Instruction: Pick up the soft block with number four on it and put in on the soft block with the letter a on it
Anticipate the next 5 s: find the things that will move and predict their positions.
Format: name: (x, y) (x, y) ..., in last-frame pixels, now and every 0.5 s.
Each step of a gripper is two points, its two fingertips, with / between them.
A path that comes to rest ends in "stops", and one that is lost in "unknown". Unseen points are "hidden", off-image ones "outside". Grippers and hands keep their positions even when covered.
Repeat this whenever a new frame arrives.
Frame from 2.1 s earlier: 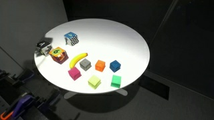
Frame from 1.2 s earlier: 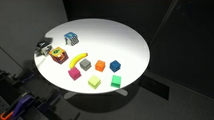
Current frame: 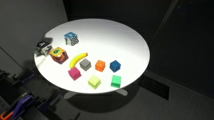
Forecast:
gripper: outside outside outside outside outside (58, 10)/(47, 7) (59, 14)/(50, 10) (60, 14)/(50, 9) (64, 19)/(54, 14) (68, 27)/(60, 22) (70, 31)/(62, 27)

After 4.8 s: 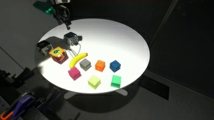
gripper: (69, 30)/(61, 25) (71, 33)/(64, 29) (72, 36)/(65, 32) (72, 37)/(65, 34) (72, 38)/(65, 34) (74, 39)/(66, 35) (74, 39)/(67, 36) (73, 40)/(68, 37) (73, 40)/(71, 39) (73, 39)/(72, 38) (72, 35)/(72, 35)

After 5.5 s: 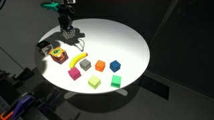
blue patterned soft block with number four: (68, 32) (63, 34) (58, 35) (53, 37) (47, 36) (45, 38) (43, 39) (43, 40) (42, 39) (41, 38) (39, 38)
gripper: (68, 32)/(68, 32) (65, 32)/(65, 32) (59, 33)/(59, 33) (52, 36)/(52, 36) (47, 36)/(47, 36) (44, 37)/(44, 37) (43, 38)/(43, 38) (45, 39)/(42, 39) (47, 37)/(39, 38) (47, 35)/(38, 35) (47, 31)/(38, 30)

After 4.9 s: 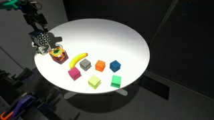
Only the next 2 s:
gripper: (47, 32)/(38, 32) (47, 28)/(38, 25) (46, 25)/(37, 23) (38, 23)/(28, 20) (34, 21)/(25, 18)

